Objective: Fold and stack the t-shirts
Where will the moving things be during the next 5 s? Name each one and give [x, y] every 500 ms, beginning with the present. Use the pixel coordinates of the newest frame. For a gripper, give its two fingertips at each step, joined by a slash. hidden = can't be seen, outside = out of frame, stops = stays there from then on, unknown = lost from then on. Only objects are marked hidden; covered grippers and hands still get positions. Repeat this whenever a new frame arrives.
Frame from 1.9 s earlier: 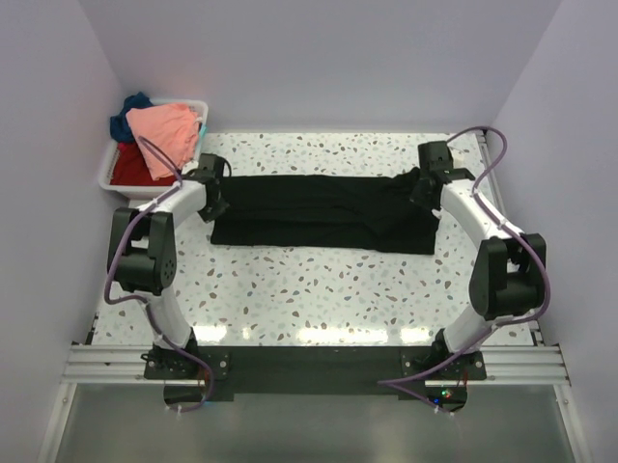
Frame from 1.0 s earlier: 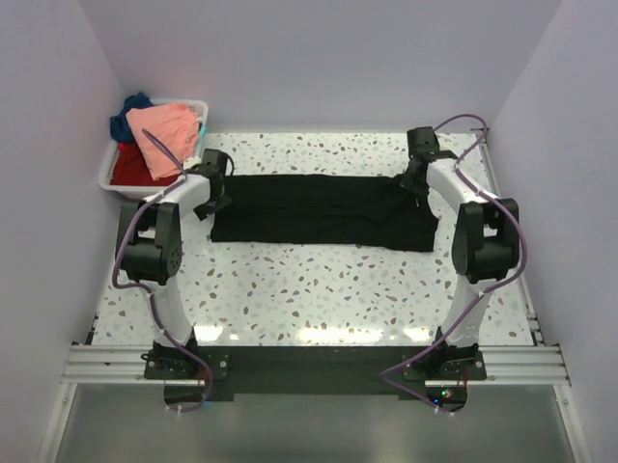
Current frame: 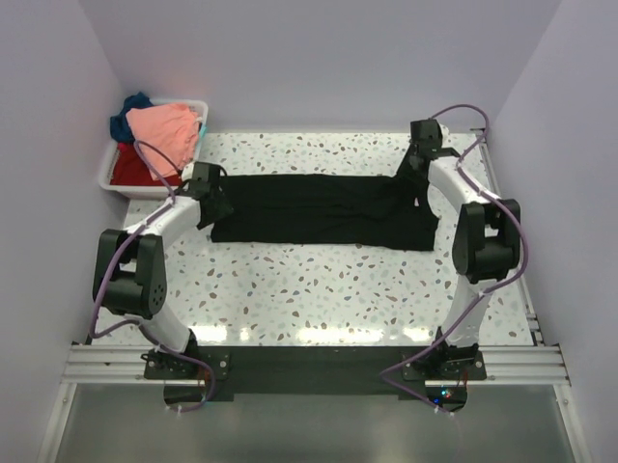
robot's left gripper: [209, 221]/[225, 213] [221, 223]/[237, 216] [222, 224]/[238, 217] [222, 227]/[238, 220] [222, 224]/[238, 217] [227, 206]/[244, 200] [233, 201]/[251, 197] [226, 209]/[245, 204] [223, 215]/[242, 209] [222, 228]/[242, 222] [223, 244]/[243, 237]
robot's right gripper: [403, 173]/[408, 176] [392, 212]/[398, 214] [385, 231]/[389, 232] [377, 211]/[380, 212] [367, 200]/[369, 201] [374, 189]/[379, 191] [389, 207]/[396, 209] [390, 211]/[398, 214] [389, 200]/[396, 202] [385, 188]/[392, 190] [390, 170]/[398, 172]

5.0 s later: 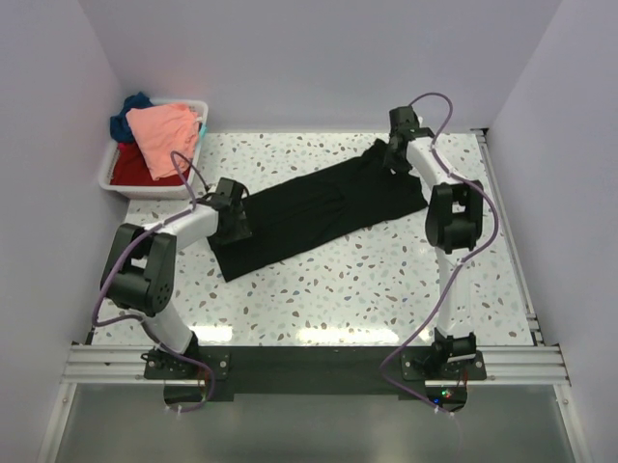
black t-shirt: [317, 209] [317, 209] [317, 209] [317, 209] [317, 209] [317, 209] [317, 209] [317, 209] [317, 209] [319, 214] [327, 230]
robot's left gripper: [223, 244]/[243, 238] [222, 205]/[244, 198] [235, 190]/[257, 185] [230, 187]/[251, 182] [228, 186]/[249, 181] [230, 186]/[251, 181] [230, 186]/[250, 181] [225, 186]/[246, 180] [223, 185]/[244, 180] [224, 186]/[245, 180] [236, 182]/[256, 177]
robot's right gripper: [390, 169]/[398, 170] [357, 154]/[367, 154] [312, 215]/[321, 212] [264, 235]/[272, 230] [257, 265]/[264, 259] [264, 270]/[271, 265] [258, 274]/[265, 268] [238, 253]/[245, 247] [243, 267]/[250, 261] [253, 276]/[258, 270] [296, 310]/[300, 303]

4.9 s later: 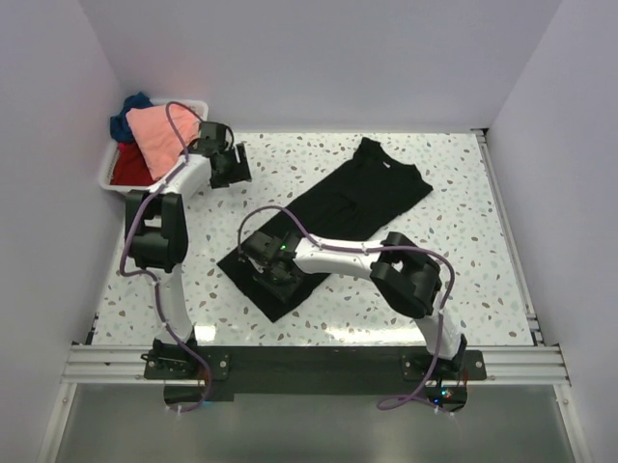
black t-shirt: [326, 228] [330, 236] [333, 242] [331, 242] [329, 241] [321, 241] [308, 234] [301, 228] stops
robot's left gripper: [231, 185]/[251, 179] [280, 180]/[300, 180] [335, 174]/[355, 177] [365, 185]/[386, 190] [359, 191]/[381, 197] [339, 184]/[363, 187] [307, 180]/[331, 177] [292, 170]/[316, 168] [274, 150]/[305, 147] [243, 221]/[270, 217] [249, 269]/[274, 266]
robot's right gripper: [284, 301]/[288, 295] [333, 332]/[338, 326] [339, 306]/[347, 301] [370, 256]/[381, 257] [396, 237]/[408, 240] [395, 236]/[407, 239] [391, 235]/[402, 238] [380, 237]/[391, 239] [363, 235]/[376, 236] [349, 252]/[366, 252] [341, 280]/[356, 279]

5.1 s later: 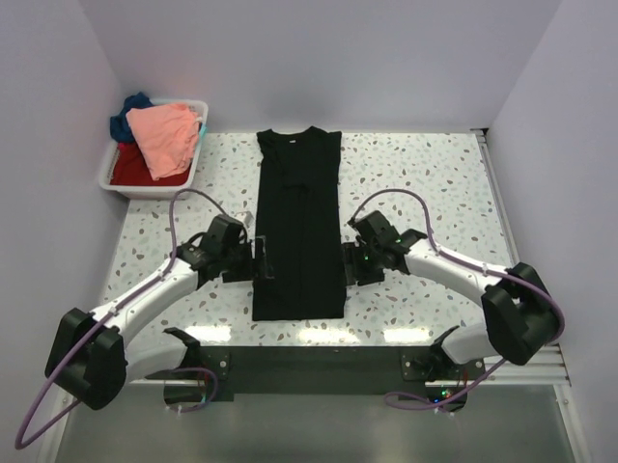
black t-shirt: [299, 227] [299, 227] [299, 227] [299, 227] [299, 227] [299, 227] [300, 228] [301, 231] [305, 229] [306, 218] [305, 204]
robot's left gripper: [250, 277]/[273, 275] [256, 305]/[270, 301] [257, 309]/[268, 305] [248, 308]/[260, 304] [249, 313]/[259, 309] [255, 310]/[265, 305] [256, 310]/[256, 310] [262, 313]/[262, 313] [261, 302]/[261, 302] [269, 268]/[269, 268] [271, 227]/[271, 227]
robot's right gripper: [341, 285]/[356, 284] [340, 307]/[353, 305] [335, 308]/[348, 306] [332, 310]/[345, 309] [332, 312]/[343, 311] [329, 310]/[339, 308] [334, 309]/[336, 309] [336, 312]/[336, 312] [348, 314]/[348, 314] [344, 275]/[344, 275] [345, 232]/[345, 232]

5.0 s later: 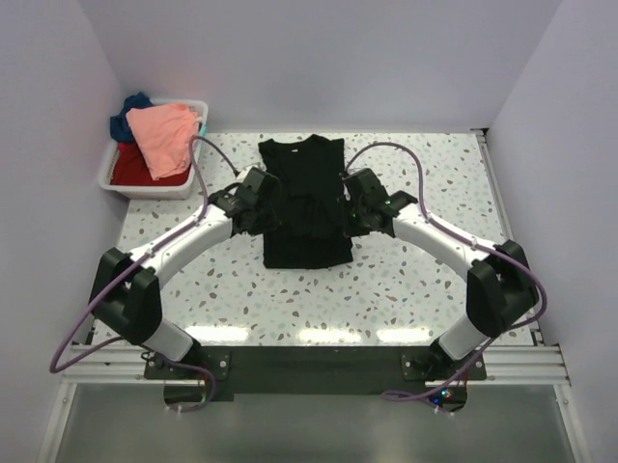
robot's left gripper: [271, 227]/[271, 227] [267, 206]/[267, 206] [271, 193]/[271, 193] [264, 181]/[277, 177] [264, 173]/[278, 170] [284, 201]/[285, 201] [280, 206]/[284, 205] [271, 185]/[276, 184] [257, 206]/[272, 204] [259, 248]/[274, 245] [263, 247]/[277, 244]
robot's right gripper: [345, 232]/[345, 232] [338, 201]/[338, 201] [339, 196]/[339, 196] [334, 184]/[341, 185] [337, 163]/[344, 163] [340, 186]/[347, 186] [331, 193]/[337, 193] [327, 180]/[332, 180] [342, 204]/[352, 204] [344, 237]/[353, 236] [339, 238]/[349, 237]

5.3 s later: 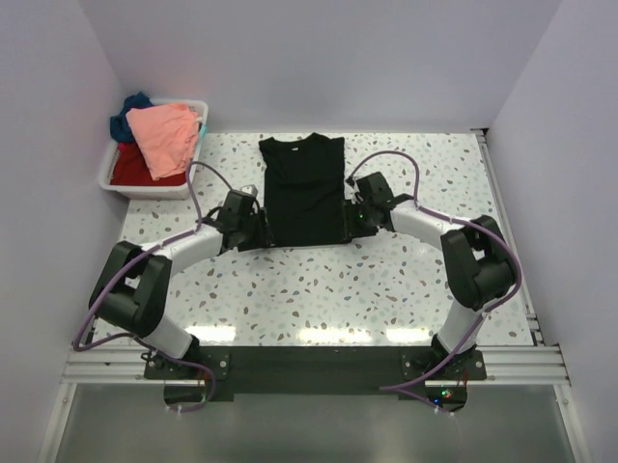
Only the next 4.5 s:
black t-shirt: [305, 192] [305, 192] [306, 193] [309, 201] [314, 220] [316, 229] [317, 220] [314, 213] [315, 203] [317, 202]
robot's left gripper: [259, 245]/[273, 242] [258, 243]/[271, 240] [263, 241]/[271, 240] [266, 249]/[266, 249] [269, 265]/[269, 265] [260, 269]/[260, 269] [263, 231]/[263, 231] [266, 193]/[266, 193] [273, 168]/[273, 168] [277, 164]/[281, 164]
robot's right gripper: [342, 237]/[352, 236] [344, 238]/[352, 238] [343, 237]/[343, 237] [348, 247]/[348, 247] [355, 269]/[355, 269] [358, 278]/[358, 278] [358, 251]/[358, 251] [356, 216]/[356, 216] [356, 190]/[356, 190] [354, 184]/[358, 185]

